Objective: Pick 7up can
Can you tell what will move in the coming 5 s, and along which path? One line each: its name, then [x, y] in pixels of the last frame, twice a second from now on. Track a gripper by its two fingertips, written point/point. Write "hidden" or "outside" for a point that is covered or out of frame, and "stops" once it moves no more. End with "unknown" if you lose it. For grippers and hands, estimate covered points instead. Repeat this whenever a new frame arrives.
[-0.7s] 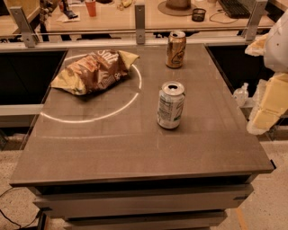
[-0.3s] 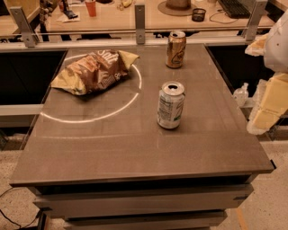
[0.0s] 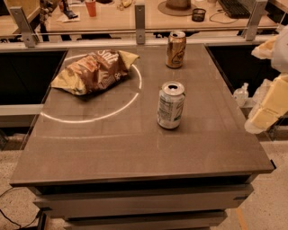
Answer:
robot gripper: [249, 128]/[253, 53] [253, 141]/[274, 72] [248, 146]/[275, 80] [239, 146]/[265, 82] [230, 147]/[256, 84] [226, 149]/[250, 85] [211, 152]/[235, 90] [195, 150]/[220, 93] [179, 144]/[205, 92] [165, 138]/[192, 89] [159, 127]/[184, 88]

